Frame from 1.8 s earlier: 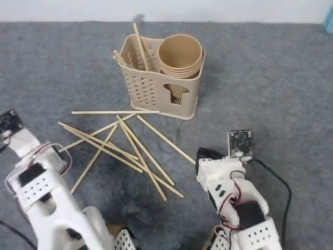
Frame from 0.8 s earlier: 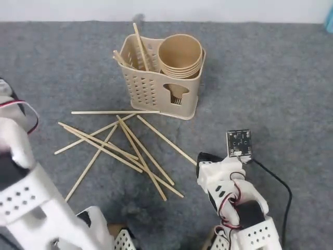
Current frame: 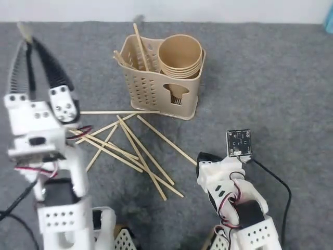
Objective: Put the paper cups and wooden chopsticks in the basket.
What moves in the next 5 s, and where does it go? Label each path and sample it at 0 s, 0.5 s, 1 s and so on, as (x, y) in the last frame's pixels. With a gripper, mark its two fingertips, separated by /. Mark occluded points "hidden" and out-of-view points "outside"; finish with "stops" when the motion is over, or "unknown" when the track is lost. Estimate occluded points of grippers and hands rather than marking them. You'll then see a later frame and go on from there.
wooden chopstick: (28, 37) (55, 11) hidden hidden (137, 54) stops
wooden chopstick: (116, 113) (116, 113) (116, 113) (116, 113) (116, 113) (116, 113) (116, 113) (116, 113) (116, 113) (99, 117) (59, 126)
wooden chopstick: (145, 150) (145, 150) (145, 150) (145, 150) (145, 150) (145, 150) (145, 150) (145, 150) (145, 150) (84, 206) (84, 206)
left gripper: (24, 37)/(31, 36) (61, 5)/(68, 3) (97, 1)/(103, 1) (97, 5)/(108, 5) (98, 10)/(113, 8) (71, 66)/(85, 60) (59, 104)/(71, 96) (69, 116)/(79, 106) (72, 114)/(74, 110) (63, 96)/(66, 93) outside

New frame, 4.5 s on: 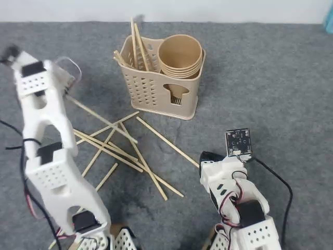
wooden chopstick: (99, 117) (59, 126) (27, 126) (32, 90) (37, 54) (58, 20) hidden hidden (149, 73) stops
left gripper: (63, 96)/(66, 93) outside outside outside (0, 31)/(1, 30) (35, 4)/(45, 3) (101, 0)/(107, 0) (120, 0)/(130, 0) (101, 5)/(128, 2) (30, 38)/(55, 27) (43, 98)/(53, 93)

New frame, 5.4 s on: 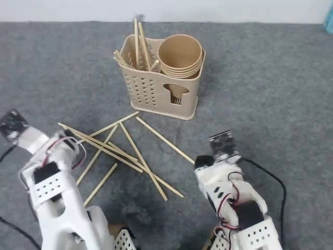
wooden chopstick: (170, 143) (170, 143) (170, 143) (170, 143) (170, 143) (170, 145) (170, 147) (173, 157) (160, 139) (142, 86) (131, 27)
left gripper: (63, 132)/(68, 130) (65, 141)/(69, 139) (64, 139)/(69, 137) (63, 138)/(68, 136) (63, 136)/(67, 134) stops
right gripper: (196, 158)/(199, 156) (177, 160)/(181, 158) (164, 149)/(170, 145) (152, 138)/(159, 133) (139, 127)/(148, 121) (138, 126)/(144, 121) (137, 124)/(141, 120) (131, 131)/(134, 128) (129, 115)/(133, 112) (129, 47)/(137, 45) (125, 5)/(131, 5)

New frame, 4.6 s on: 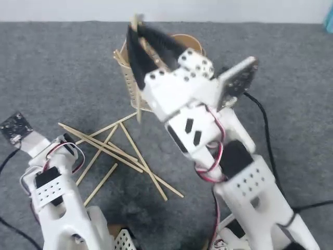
wooden chopstick: (137, 70) (129, 16) hidden hidden hidden (150, 54) stops
left gripper: (62, 135)/(66, 133) (62, 135)/(66, 133) (61, 134)/(66, 132) (61, 134)/(66, 132) (61, 134)/(66, 132) (62, 135)/(66, 133) (63, 138)/(68, 136) (57, 145)/(62, 143) (50, 153)/(55, 149) (46, 157)/(51, 153) (46, 157)/(51, 153)
right gripper: (130, 26)/(138, 24) (124, 0)/(130, 0) (120, 0)/(126, 0) (129, 3)/(139, 1) (134, 3)/(151, 0) (169, 85)/(186, 79) (162, 159)/(176, 149) (144, 151)/(157, 142) (126, 144)/(139, 135) (118, 138)/(128, 130) (123, 133)/(129, 128)

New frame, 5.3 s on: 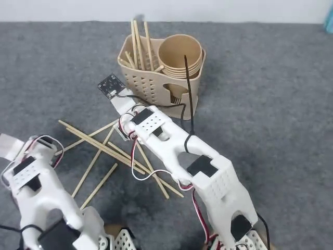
wooden chopstick: (147, 160) (154, 158) (170, 172) (171, 120) (168, 64) hidden hidden (150, 63) stops
left gripper: (46, 157)/(51, 153) (46, 157)/(51, 153) (46, 157)/(51, 153) (46, 157)/(51, 153) (46, 157)/(51, 153) (46, 157)/(51, 153) (46, 157)/(51, 153) (46, 157)/(51, 153) (46, 157)/(51, 153) (46, 157)/(51, 153) (48, 148)/(53, 144)
right gripper: (126, 130)/(130, 127) (128, 128)/(132, 125) (143, 139)/(146, 136) (144, 87)/(150, 83) (144, 26)/(151, 22) (150, 4)/(156, 4) (143, 24)/(149, 23) (141, 34)/(153, 30) (155, 35)/(180, 27) (203, 120)/(225, 116) (205, 146)/(212, 143)

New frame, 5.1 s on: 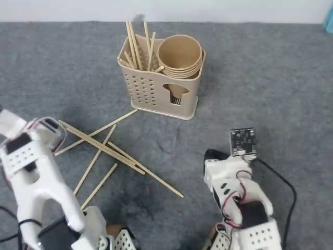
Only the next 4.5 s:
wooden chopstick: (97, 142) (97, 142) (97, 142) (97, 142) (97, 142) (96, 144) (97, 146) (99, 147) (99, 149) (97, 152)
wooden chopstick: (106, 151) (106, 151) (106, 151) (106, 151) (106, 151) (104, 152) (104, 154) (104, 154) (103, 159) (99, 165)
left gripper: (48, 146)/(53, 142) (50, 135)/(56, 131) (51, 126)/(56, 122) (55, 126)/(60, 122) (58, 127)/(64, 121) (58, 128)/(64, 123) (59, 128)/(70, 119) (60, 129)/(74, 119) (62, 131)/(71, 124) (63, 131)/(68, 128)

